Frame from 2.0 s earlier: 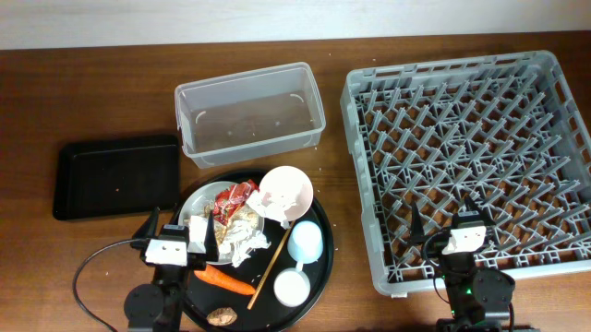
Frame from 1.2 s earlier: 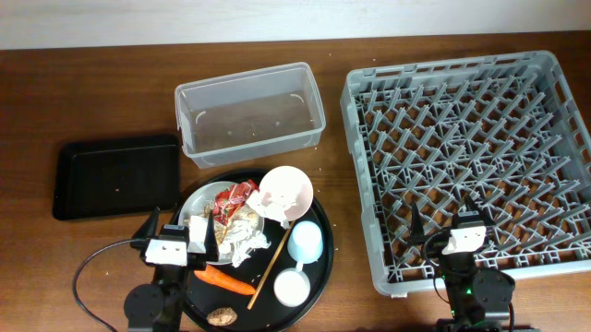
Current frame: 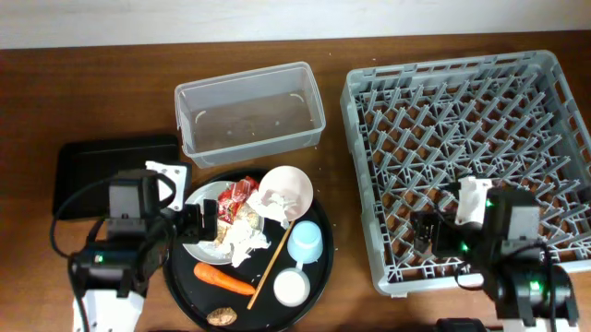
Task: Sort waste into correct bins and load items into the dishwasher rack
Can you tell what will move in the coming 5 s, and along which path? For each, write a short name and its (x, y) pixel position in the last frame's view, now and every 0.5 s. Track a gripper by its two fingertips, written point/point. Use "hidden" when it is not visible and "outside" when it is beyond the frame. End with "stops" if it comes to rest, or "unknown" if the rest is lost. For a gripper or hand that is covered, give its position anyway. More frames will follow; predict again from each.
red candy wrapper: (236, 198) (236, 194) (229, 166) (223, 111) (231, 126) (231, 126) (231, 126) (231, 126) (231, 125) stops
long crumpled white napkin: (272, 205) (272, 205) (272, 205) (272, 205) (270, 205) (256, 191) (231, 153) (227, 147) stops
small white napkin: hidden (201, 230) (201, 230) (201, 230) (201, 230) (201, 230) (201, 230) (201, 230) (208, 205) (220, 158) (228, 127)
crumpled white napkin wad: (246, 243) (246, 243) (246, 243) (246, 243) (246, 243) (246, 243) (246, 243) (246, 243) (246, 243) (246, 243) (247, 222)
robot's left gripper: (167, 203)/(216, 206) (198, 192)/(239, 194) (227, 191)/(227, 191) (223, 120)/(230, 121) (237, 204)/(276, 196) (264, 179)/(264, 179) (195, 134)/(230, 127) (175, 235)/(218, 220) (196, 218)/(196, 218) (201, 131)/(230, 123) (219, 247)/(251, 244)

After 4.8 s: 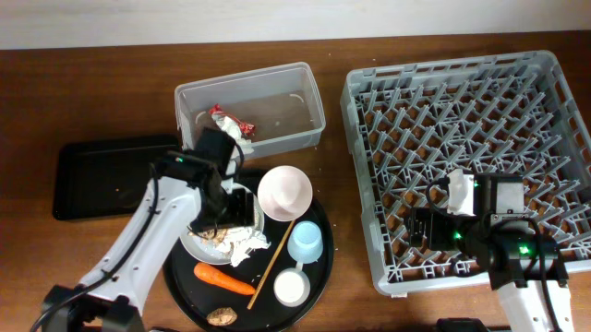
crumpled white napkin wad: (246, 243) (249, 181) (253, 128) (260, 113) stops
light blue cup: (305, 242) (305, 242) (305, 242) (305, 242) (305, 242) (305, 242) (305, 242) (343, 185) (575, 200) (554, 208) (551, 213)
robot's left gripper: (217, 221)/(250, 216) (235, 248)/(235, 248) (243, 124)/(243, 124) (176, 188)/(223, 174) (165, 232)/(210, 214) (128, 238)/(169, 209) stops
robot's right gripper: (406, 220)/(451, 221) (406, 220)/(451, 221) (406, 220)/(451, 221) (406, 222)/(451, 223) (358, 226)/(402, 214) (288, 233)/(328, 215) (293, 242)/(322, 232) (329, 182)/(357, 177) (578, 178)/outside (563, 191)/(580, 214) (571, 190)/(589, 214)

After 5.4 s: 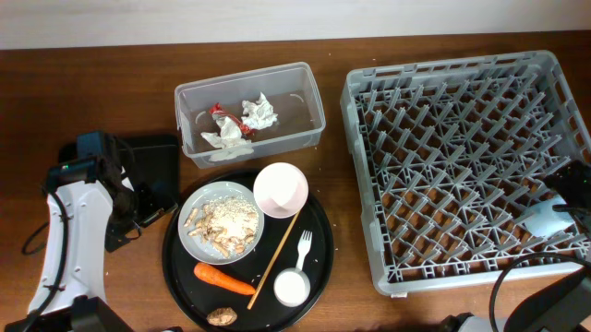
white cup: (292, 288) (292, 288) (292, 288) (316, 255) (460, 190) (544, 162) (542, 164) (538, 164) (535, 164) stops
pink bowl: (281, 190) (281, 190) (281, 190) (281, 190) (281, 190) (281, 190) (281, 189) (281, 188) (281, 187) (321, 173) (421, 140)
robot's right gripper: (557, 187)/(586, 225) (376, 196)/(416, 190) (275, 296)/(308, 264) (285, 288)/(309, 270) (468, 140)/(504, 152) (543, 138)/(571, 158) (531, 138)/(569, 167) (337, 163)/(371, 155) (295, 184)/(314, 179) (324, 161)/(324, 161) outside

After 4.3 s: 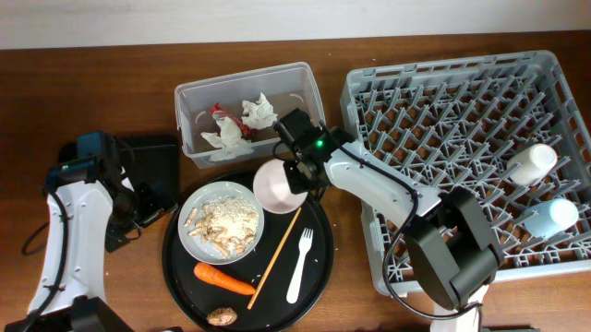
pink bowl: (281, 186) (381, 153) (481, 120) (529, 102) (511, 105) hidden (480, 110) stops
robot's left gripper: (128, 238)/(169, 209) (128, 238)/(169, 209) (128, 238)/(169, 209) (128, 238)/(169, 209) (128, 237)/(169, 209) (128, 237)/(169, 209) (128, 238)/(169, 209) (177, 209)/(221, 195) (261, 217)/(299, 205) (250, 219)/(290, 209) (254, 224)/(288, 222)
robot's right gripper: (304, 178)/(305, 178) (503, 84)/(503, 84) (563, 100)/(564, 100) (539, 114)/(540, 114) (489, 120)/(520, 121) (444, 125)/(482, 124) (426, 144)/(477, 144) (362, 194)/(405, 183) (363, 197)/(406, 188) stops

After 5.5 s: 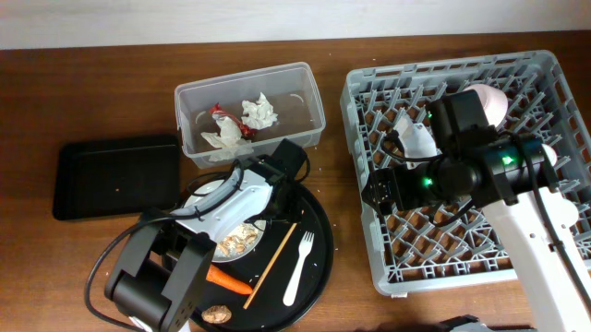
grey plate: (223, 220) (225, 218) (229, 213) (234, 209) (231, 210) (214, 212) (184, 195) (154, 179) (128, 146) (129, 147) (136, 137)
rice and peanut shell scraps: (226, 225) (227, 223) (230, 219) (235, 215) (232, 217) (217, 216) (187, 201) (157, 186) (131, 160) (128, 175) (128, 179)
orange carrot: (222, 278) (220, 275) (218, 269) (217, 263) (218, 266) (218, 273) (220, 270) stops
white plastic fork: (298, 268) (297, 271) (293, 277) (288, 284) (291, 278) (295, 264) (295, 262) stops
brown walnut-like food lump: (216, 314) (213, 312) (205, 303) (196, 292) (200, 297) (212, 307) stops
robot's left gripper: (258, 215)/(290, 214) (264, 214)/(296, 213) (266, 223)/(298, 222) (270, 230)/(292, 229) (266, 218)/(270, 219) (255, 218)/(255, 218) (256, 206)/(256, 206) (197, 171)/(197, 171) (167, 136)/(167, 136) (153, 130)/(153, 130) (134, 123)/(134, 123)

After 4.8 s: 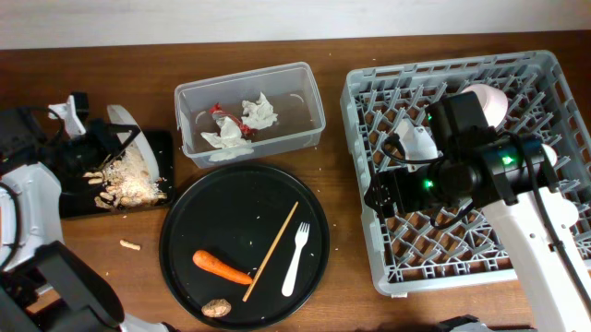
grey plate: (133, 144) (141, 127) (132, 140) (180, 146) (232, 185) (241, 214) (239, 218) (239, 218) (239, 218) (242, 220) (246, 224)
orange carrot: (222, 267) (222, 267) (222, 267) (222, 267) (222, 267) (225, 271) (229, 274) (229, 274) (229, 274) (230, 282) (232, 293)
wooden chopstick: (271, 252) (271, 252) (271, 252) (271, 252) (271, 252) (276, 249) (283, 245) stops
white plastic fork: (295, 259) (295, 259) (295, 259) (295, 259) (295, 259) (297, 252) (299, 244) stops
brown walnut-like food lump: (216, 308) (216, 308) (216, 308) (216, 308) (216, 308) (225, 308) (235, 309) (235, 309) (235, 309) (238, 311) (242, 313)
robot's left gripper: (137, 128)/(137, 128) (134, 120)/(134, 120) (135, 133)/(135, 133) (177, 137)/(177, 137) (282, 190)/(282, 190) (266, 222)/(284, 229) (174, 173)/(227, 179) (89, 190)/(146, 172) stops
robot's right gripper: (367, 201)/(407, 193) (368, 201)/(407, 193) (368, 201)/(407, 194) (377, 196)/(421, 192) (421, 182)/(467, 189) (422, 185)/(467, 192) (418, 189)/(464, 193) (338, 209)/(377, 191) (321, 209)/(359, 191) (271, 229)/(304, 208) (268, 220)/(281, 212)

